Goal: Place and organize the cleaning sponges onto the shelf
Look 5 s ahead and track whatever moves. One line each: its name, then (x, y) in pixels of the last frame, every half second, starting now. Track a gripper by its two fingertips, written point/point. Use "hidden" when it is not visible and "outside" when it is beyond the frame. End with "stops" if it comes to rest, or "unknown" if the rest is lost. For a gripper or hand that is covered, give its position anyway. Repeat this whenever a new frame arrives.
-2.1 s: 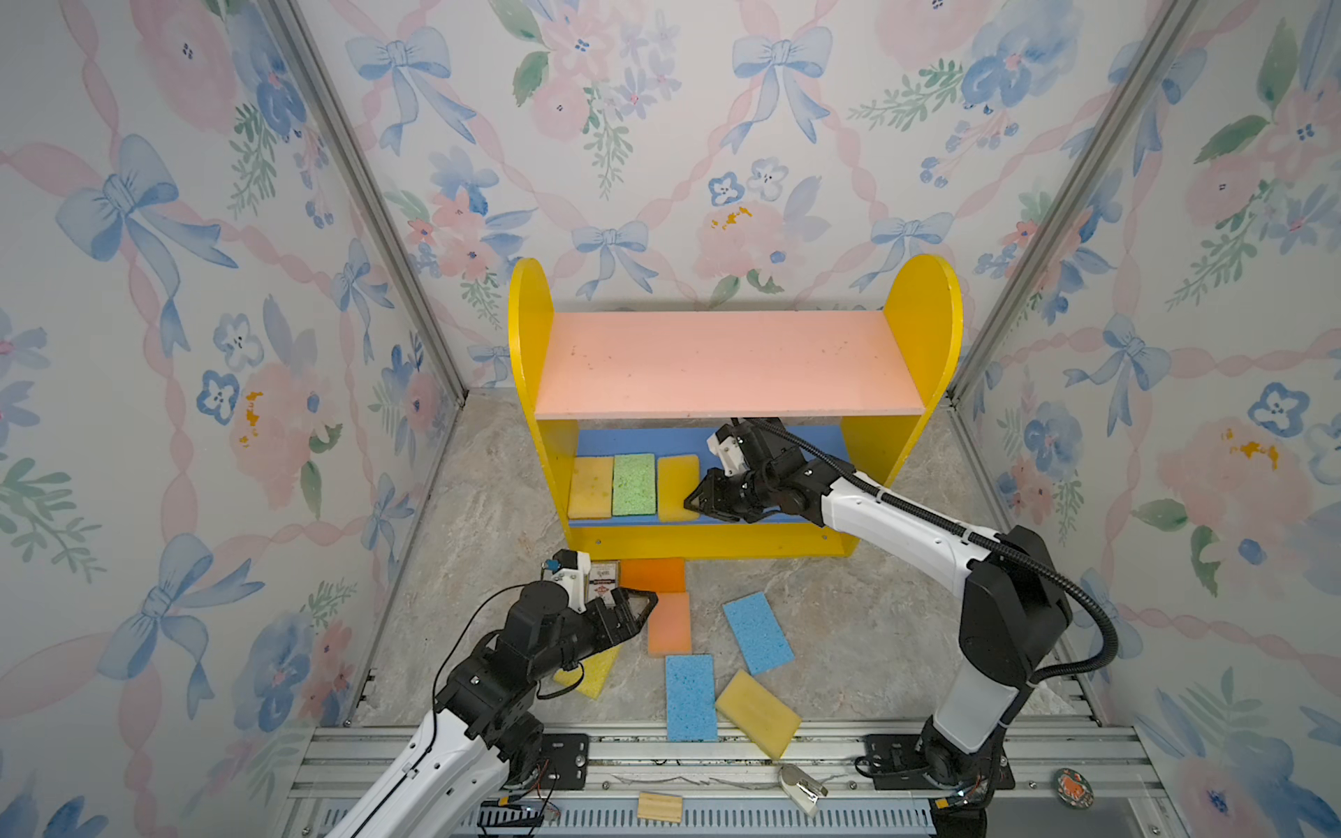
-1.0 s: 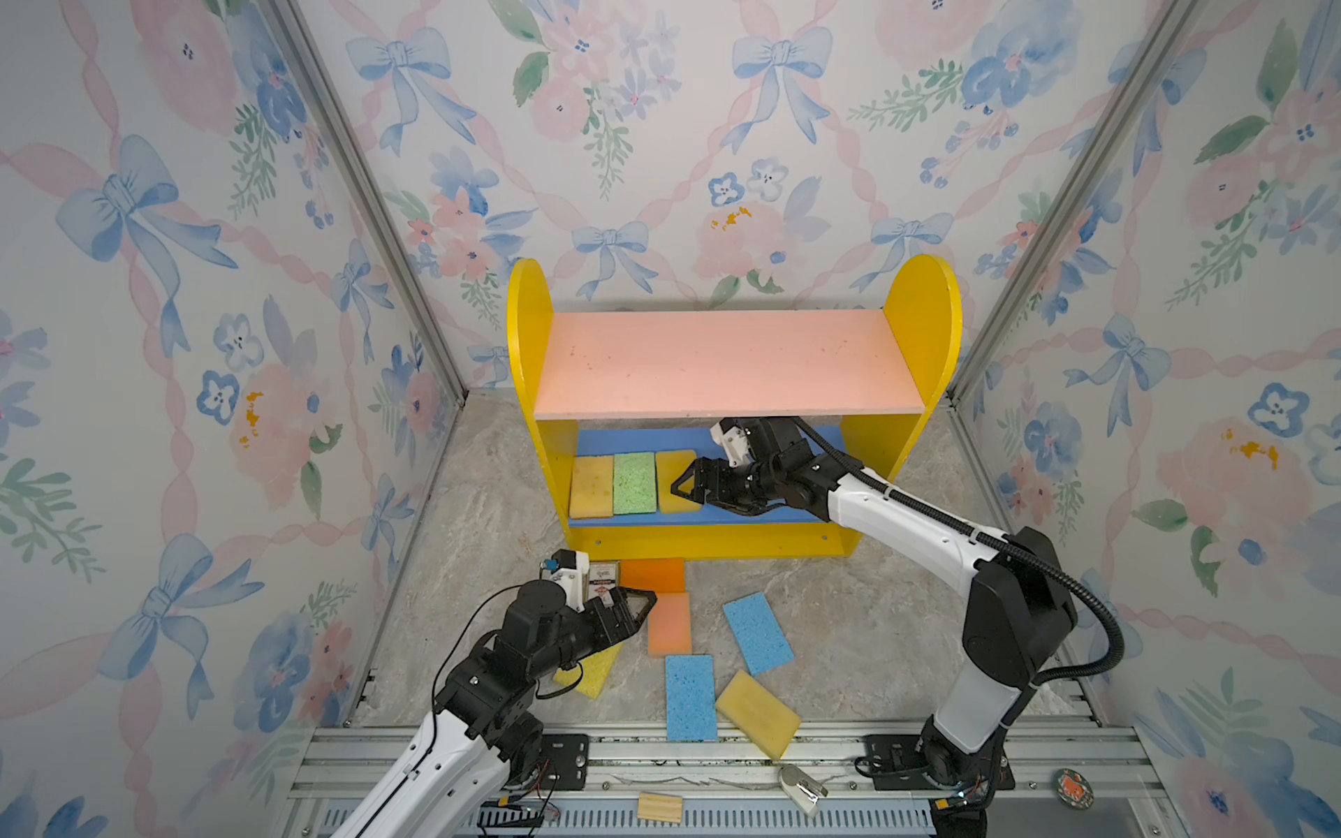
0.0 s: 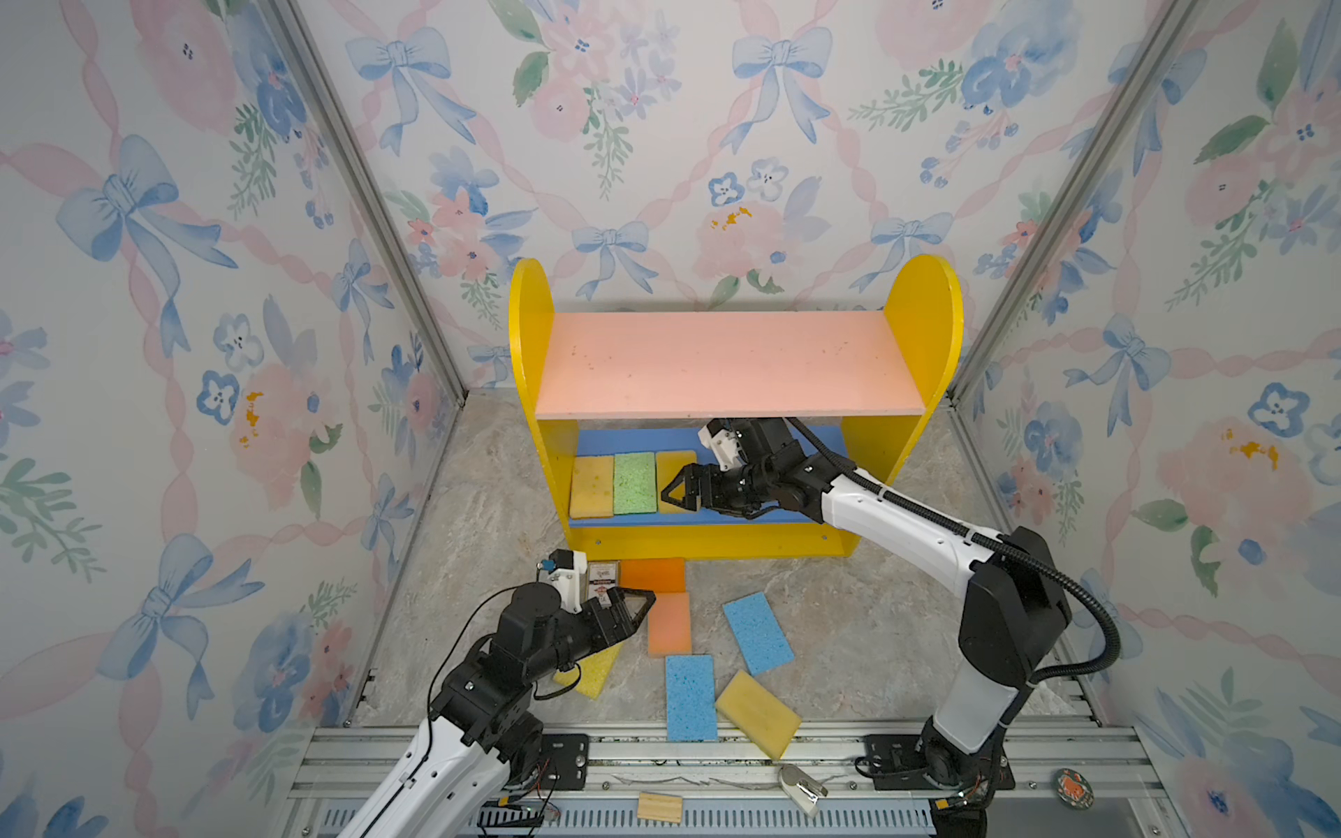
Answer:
tan-yellow sponge: (758, 714) (758, 714) (758, 714) (758, 714) (758, 716) (760, 715) (754, 682) (743, 635) (733, 636) (740, 629) (732, 623)
robot's left gripper: (620, 614)/(653, 596) (619, 615)/(652, 597) (620, 615)/(652, 597) (621, 618)/(653, 601) (621, 621)/(653, 603) (621, 623)/(654, 604) (622, 620)/(655, 601) (664, 591)/(687, 583) (699, 598)/(719, 597) (722, 600)/(723, 600) (710, 592)/(711, 592)
robot's right gripper: (662, 497)/(698, 502) (667, 500)/(708, 504) (692, 546)/(735, 541) (738, 708)/(776, 666) (738, 737)/(773, 690) (749, 726)/(774, 696) (749, 682)/(768, 667) (734, 637)/(745, 629) (726, 638)/(736, 632) (726, 637)/(748, 625) (750, 633)/(766, 623)

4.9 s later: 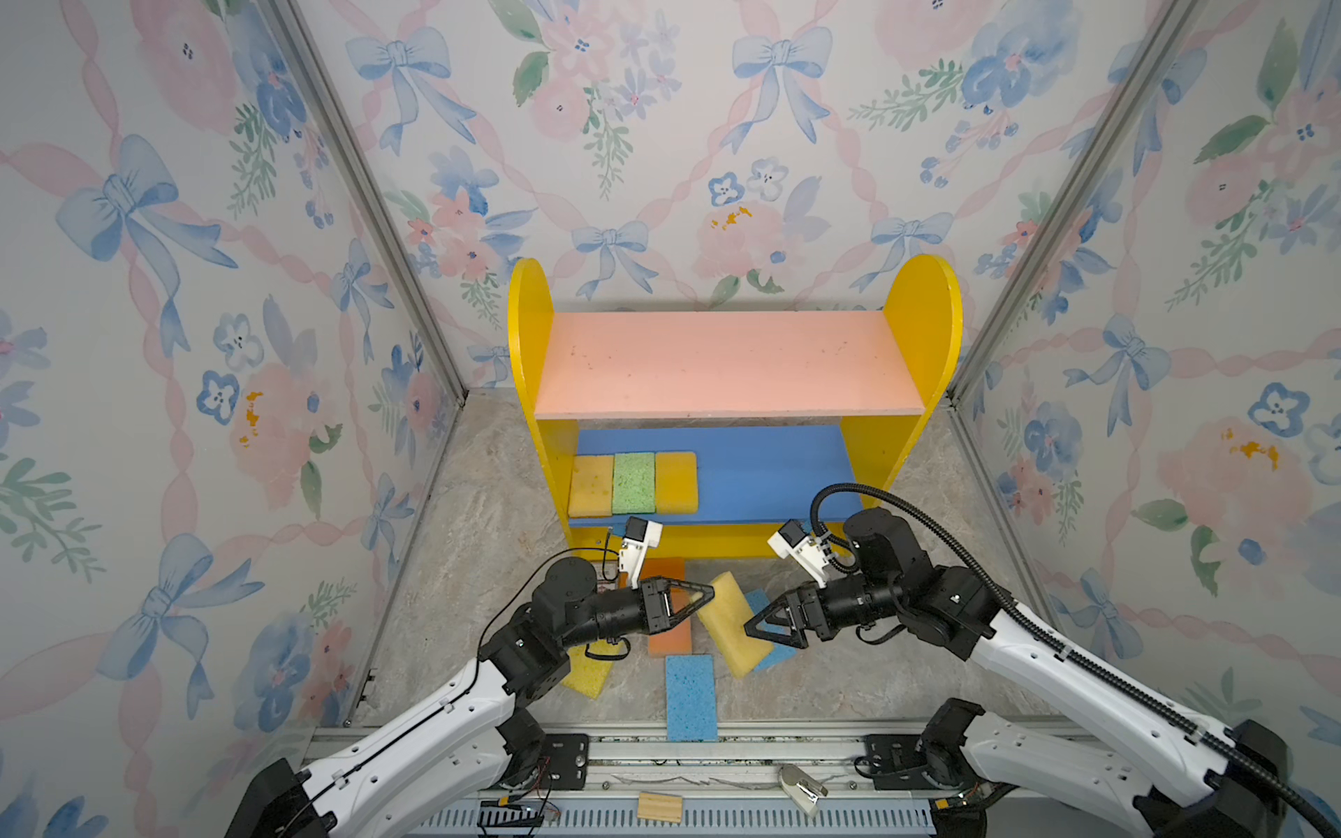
tan-yellow sponge: (731, 624) (733, 620) (735, 620) (741, 572) (746, 507) (729, 489) (721, 482) stops
robot's left gripper: (711, 594)/(712, 593) (708, 589)/(709, 589) (708, 588)/(709, 588) (675, 575)/(695, 572) (614, 578)/(654, 568) (606, 581)/(648, 572) (606, 581)/(648, 572) (606, 581)/(648, 572) (569, 561)/(617, 546) (556, 588)/(607, 566) (629, 626)/(663, 614)
robot's right gripper: (747, 629)/(765, 618) (756, 632)/(762, 628) (760, 631)/(760, 631) (763, 601)/(764, 601) (761, 526)/(762, 526) (744, 502)/(745, 502) (733, 497)/(737, 498) (723, 495)/(746, 500) (731, 500)/(764, 503) (742, 600)/(789, 592) (737, 622)/(783, 614)

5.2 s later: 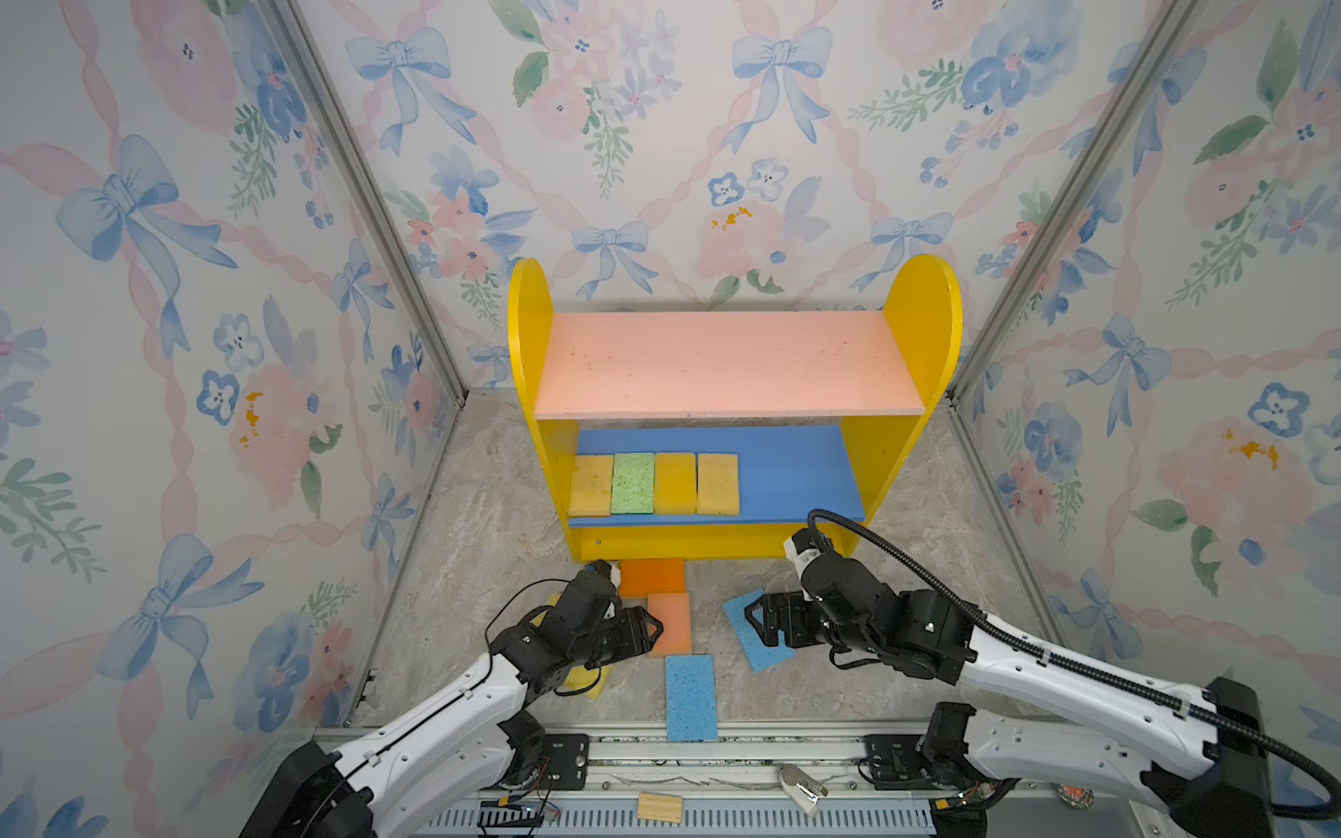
salmon pink sponge: (668, 624) (668, 624) (677, 606) (686, 589) (692, 582) (713, 572) (760, 548) (782, 504) (765, 492) stops
robot's left gripper: (633, 637)/(661, 628) (647, 633)/(658, 630) (658, 617)/(660, 616) (671, 597)/(672, 597) (676, 594)/(677, 593) (672, 594)/(681, 590) (640, 583)/(663, 574) (622, 593)/(652, 582) stops
robot's right gripper: (747, 612)/(793, 606) (760, 609)/(806, 605) (758, 611)/(804, 608) (725, 606)/(756, 606) (704, 604)/(725, 606) (707, 607)/(716, 608) (774, 576)/(782, 577) (789, 529)/(799, 531) (770, 514)/(785, 518) (768, 508)/(801, 515) (780, 499)/(815, 506)

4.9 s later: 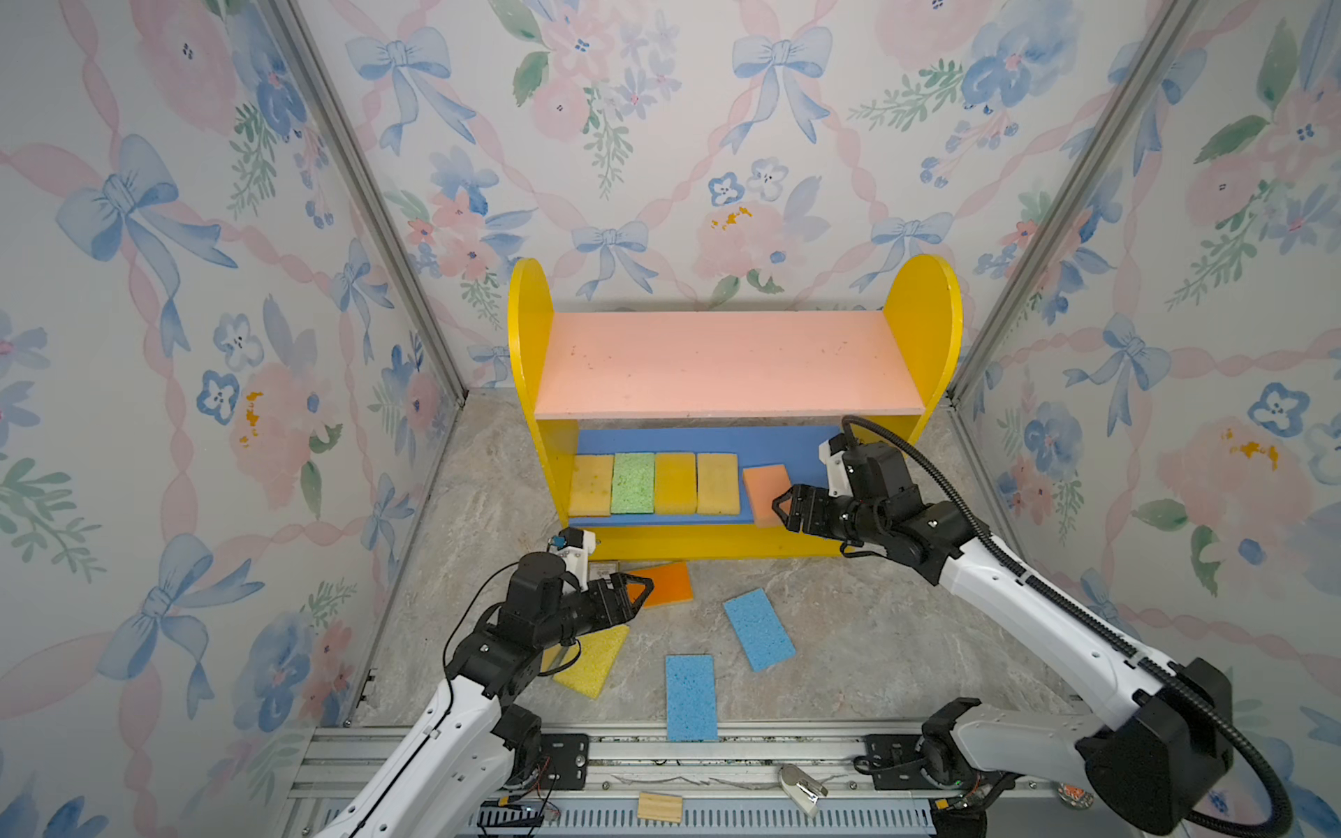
blue sponge: (758, 631) (758, 631) (758, 631) (758, 631) (758, 631) (758, 631) (758, 631) (757, 631) (750, 629) (739, 622) (715, 621)
robot's left gripper: (621, 594)/(651, 585) (621, 594)/(652, 585) (622, 595)/(652, 585) (621, 594)/(651, 585) (621, 594)/(651, 584) (620, 593)/(650, 582) (621, 608)/(653, 593) (627, 622)/(662, 607) (626, 622)/(661, 606) (642, 625)/(678, 614) (674, 611)/(684, 608)
robot's right gripper: (775, 503)/(811, 511) (785, 510)/(817, 520) (780, 517)/(802, 523) (773, 509)/(793, 515) (759, 509)/(780, 515) (766, 504)/(801, 511) (744, 612)/(792, 596) (745, 654)/(792, 629) (738, 653)/(779, 631) (727, 644)/(758, 626) (695, 654)/(724, 631)

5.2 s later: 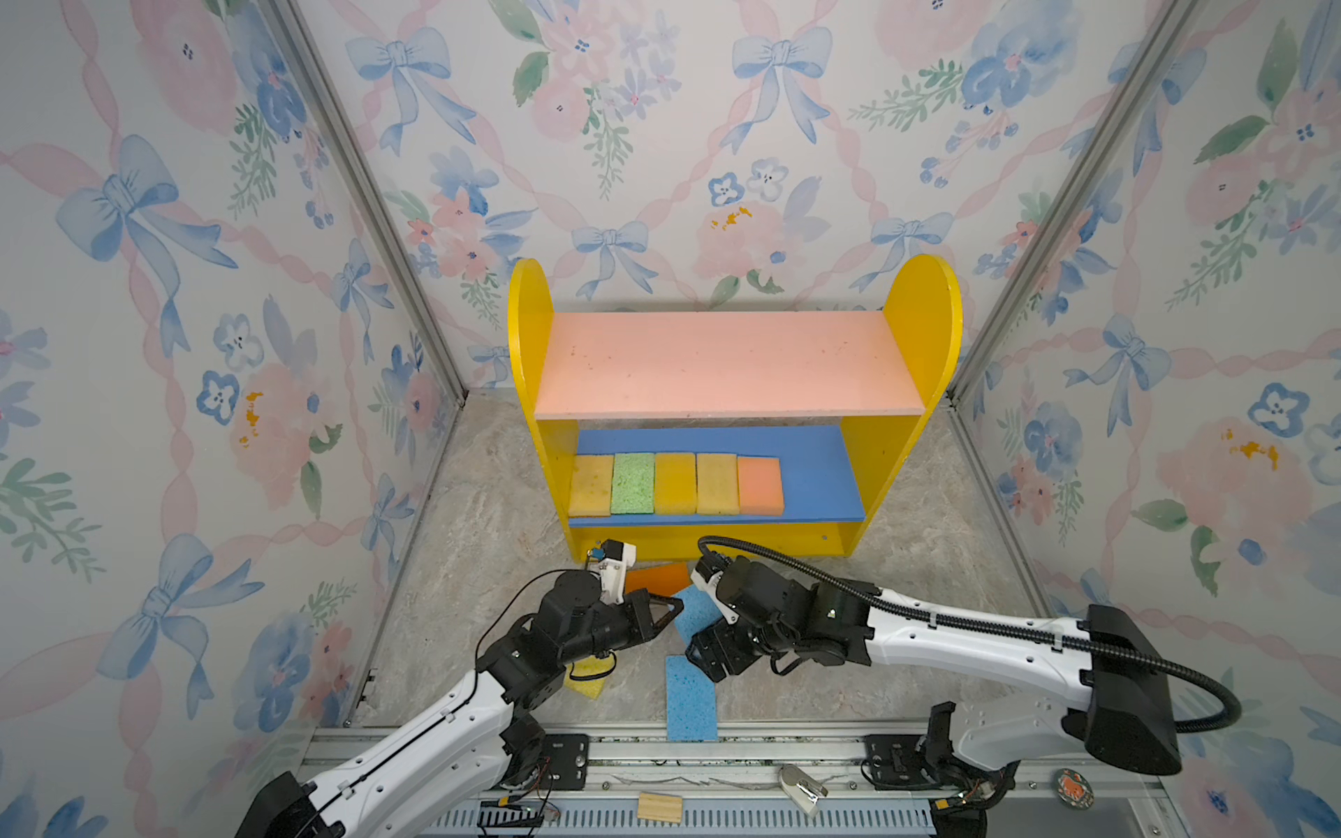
blue sponge: (704, 620) (698, 599) (707, 585) (717, 571) (681, 489) (618, 388) (579, 365) (589, 370) (605, 384) (592, 380) (589, 379)
robot's left gripper: (679, 606)/(681, 605) (669, 579)/(670, 578) (676, 572)/(676, 571) (661, 575)/(677, 571) (610, 576)/(645, 563) (606, 580)/(643, 570) stops
robot's right gripper: (689, 654)/(726, 627) (736, 622)/(760, 610) (730, 625)/(740, 619) (732, 617)/(733, 617) (749, 544)/(750, 543) (633, 411)/(635, 412) (595, 391)/(600, 394) (592, 386)/(616, 398) (615, 414)/(636, 420) (586, 415)/(601, 419) (609, 445)/(635, 448)

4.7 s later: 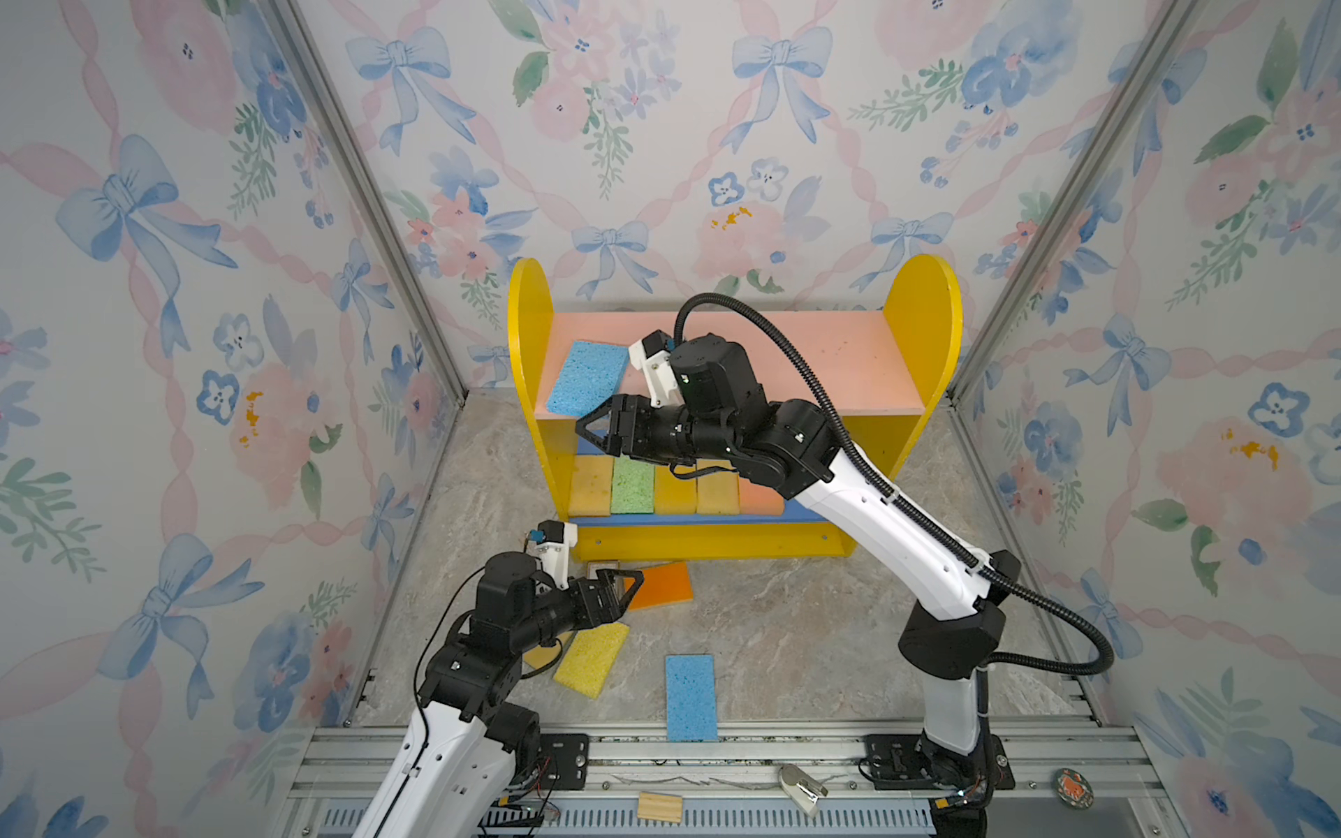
robot's left gripper: (603, 584)/(641, 577) (602, 584)/(640, 576) (602, 584)/(640, 575) (606, 570)/(643, 566) (625, 515)/(653, 534) (709, 384)/(749, 391) (699, 355)/(746, 357) (668, 345)/(721, 352) (655, 334)/(709, 346) (651, 333)/(704, 346) (691, 339)/(742, 357)
robot's right gripper: (579, 424)/(609, 432) (623, 411)/(642, 414) (613, 373)/(636, 379) (593, 373)/(621, 380) (712, 391)/(737, 385) (752, 496)/(779, 489) (793, 495)/(818, 487) (796, 493)/(824, 489) (800, 491)/(827, 488) (805, 494)/(832, 492) (816, 512)/(846, 509)

